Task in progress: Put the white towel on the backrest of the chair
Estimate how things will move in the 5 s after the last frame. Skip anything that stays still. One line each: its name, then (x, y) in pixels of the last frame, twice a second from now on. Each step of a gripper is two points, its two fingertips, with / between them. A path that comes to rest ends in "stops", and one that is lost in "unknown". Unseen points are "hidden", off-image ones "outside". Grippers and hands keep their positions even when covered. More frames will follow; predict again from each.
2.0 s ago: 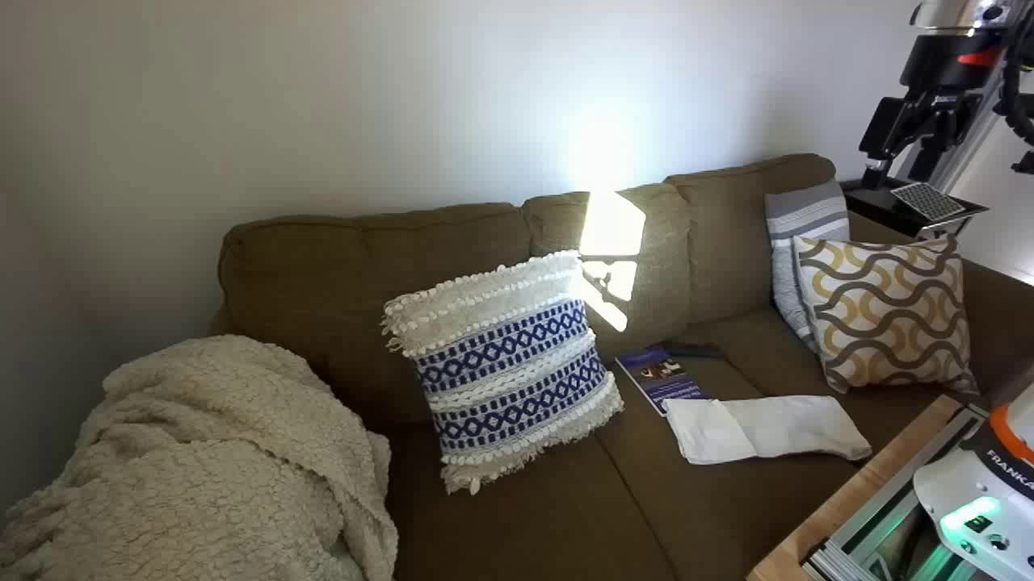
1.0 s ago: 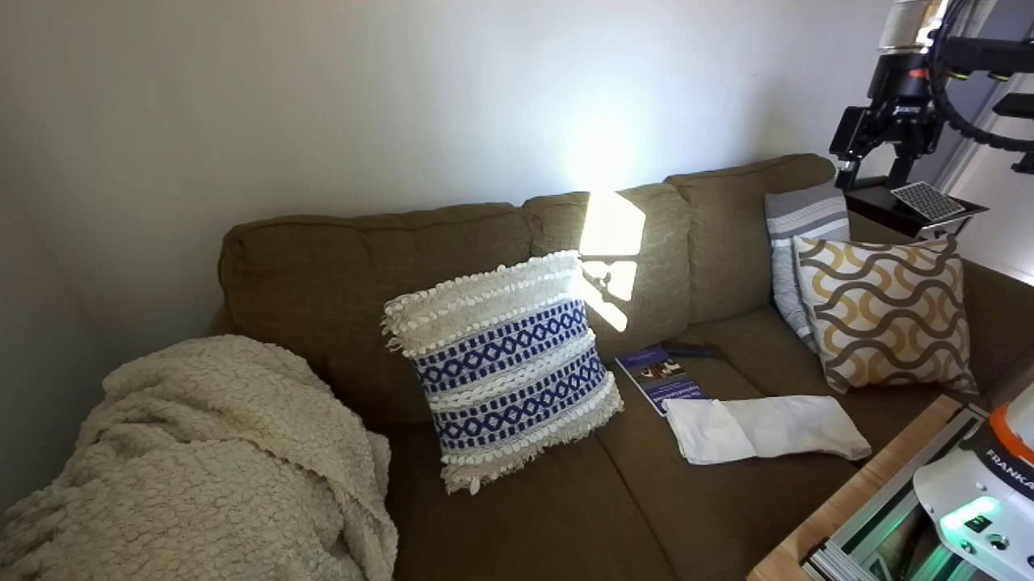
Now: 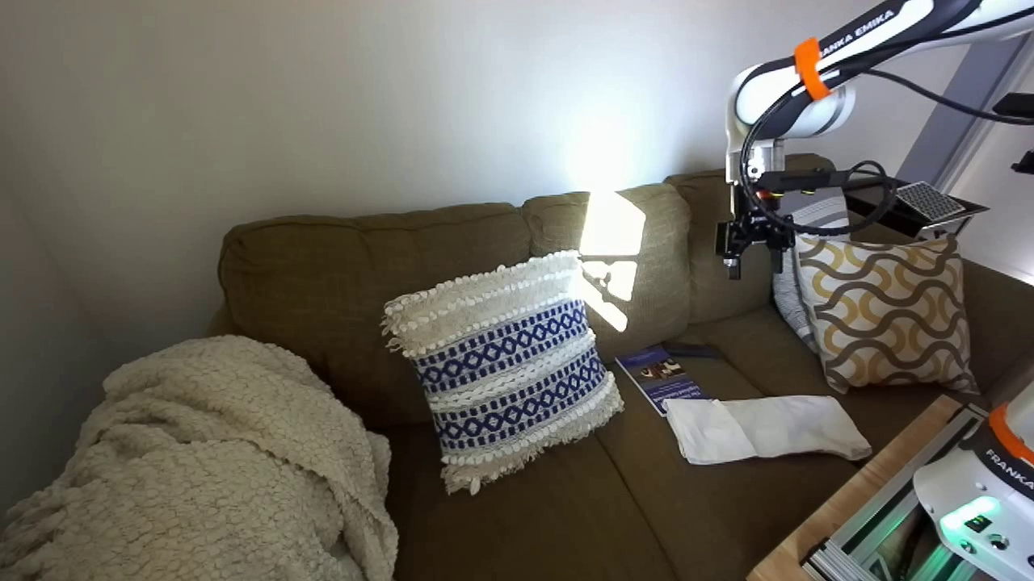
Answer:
gripper: (776, 272)/(738, 279) (758, 311)/(723, 317) (755, 306)/(720, 312) (732, 334)/(698, 345) (696, 364)/(665, 377) (687, 382)/(658, 395) (677, 390)/(649, 403) (680, 398)/(653, 412) (678, 402)/(655, 415) (676, 407)/(660, 416) (671, 409)/(669, 410)

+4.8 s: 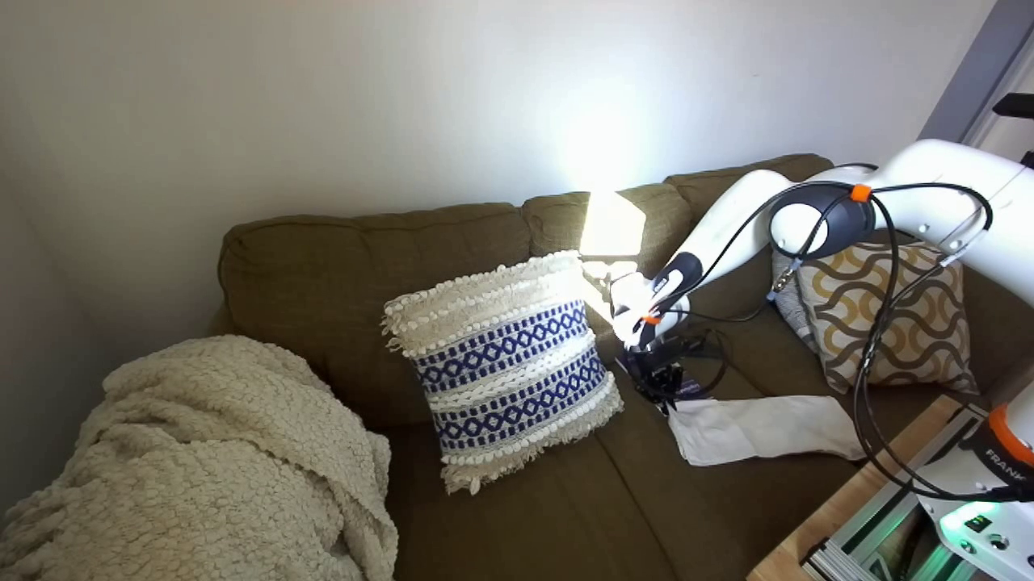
white towel: (764, 428) (764, 425) (762, 417) (756, 402) (745, 385) (738, 375) (721, 344) (715, 309) (716, 288) (719, 279) (717, 256)
gripper: (673, 409)/(666, 412) (671, 401)/(669, 402) (691, 373)/(688, 374) (712, 340)/(709, 341) (731, 310)/(728, 311) (731, 305)/(727, 306) (735, 267)/(731, 268) (745, 230)/(741, 231) (758, 199)/(754, 199) (755, 197)/(752, 197) (756, 162)/(753, 162)

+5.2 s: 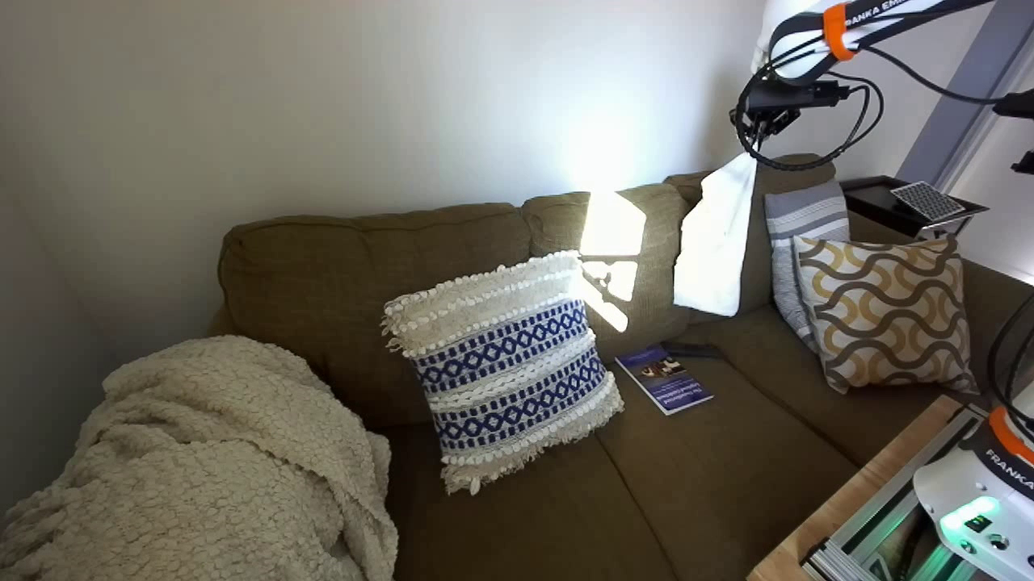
white towel: (714, 240) (713, 218) (695, 208) (679, 185) (671, 184) (661, 194) (651, 205) (642, 214) stops
gripper: (756, 148)/(753, 148) (744, 122)/(741, 123) (713, 117)/(710, 117) (700, 90)/(698, 90) (700, 92)/(697, 92) (691, 80)/(688, 81) (659, 105)/(657, 105) (639, 122)/(637, 122) (631, 134)/(622, 133) (639, 129)/(614, 124) (655, 137)/(626, 134)

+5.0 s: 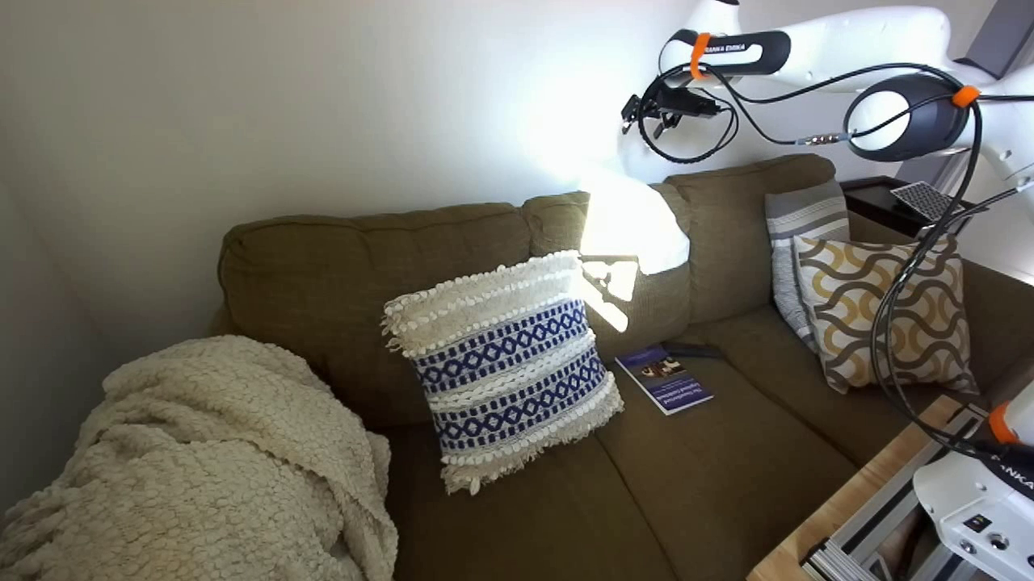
white towel: (638, 221) (638, 221) (638, 221) (638, 221) (638, 221) (638, 221) (635, 220) (624, 218) (612, 216) (611, 221) (611, 226)
gripper: (655, 137)/(626, 134) (660, 162)/(632, 163) (658, 187)/(632, 193) (653, 202)/(628, 211) (648, 206)/(624, 216) (641, 213)/(631, 218) (635, 209)/(634, 209) (628, 187)/(627, 187) (614, 179)/(613, 179) (613, 197)/(612, 197) (614, 211)/(614, 211)

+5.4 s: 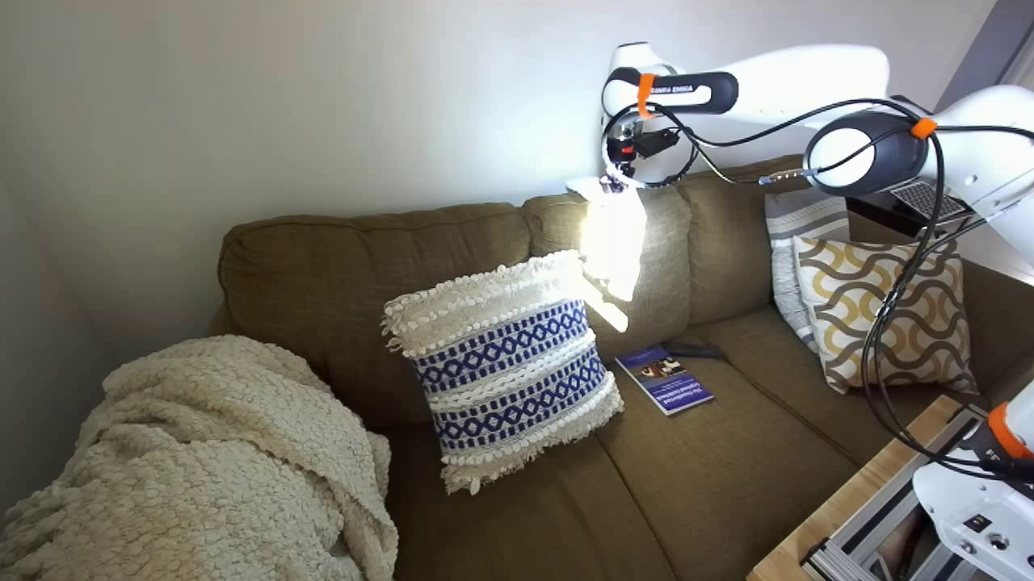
gripper: (616, 208)/(615, 209) (624, 193)/(613, 198) (630, 151)/(607, 156) (626, 172)/(602, 175) (611, 190)/(598, 192) (598, 197)/(598, 198) (592, 191)/(590, 191) (600, 193)/(584, 195) (601, 199)/(588, 200) (595, 195)/(593, 195) (587, 180)/(585, 180)

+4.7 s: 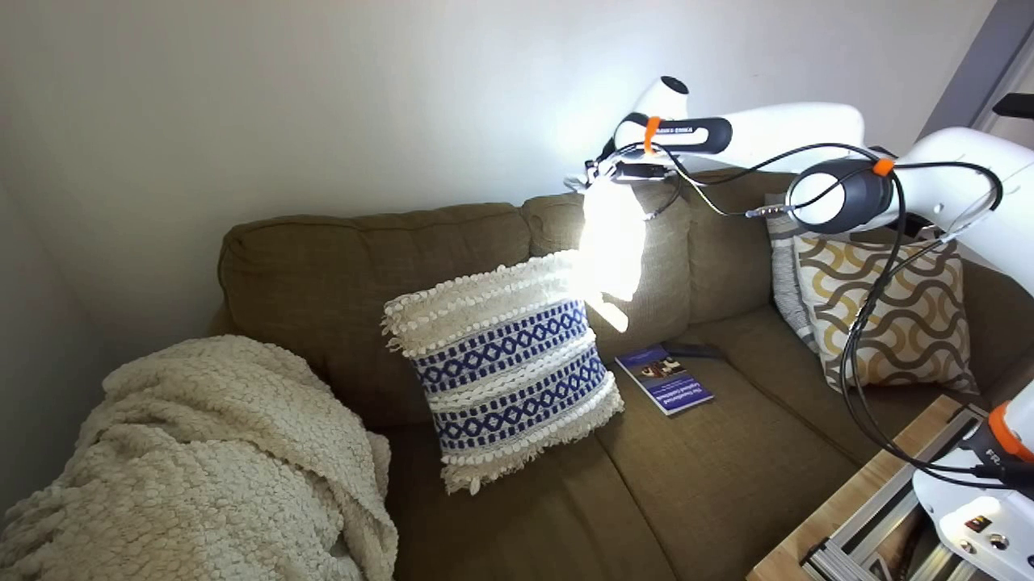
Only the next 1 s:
gripper: (590, 187)/(589, 187) (589, 178)/(580, 178) (600, 151)/(578, 148)

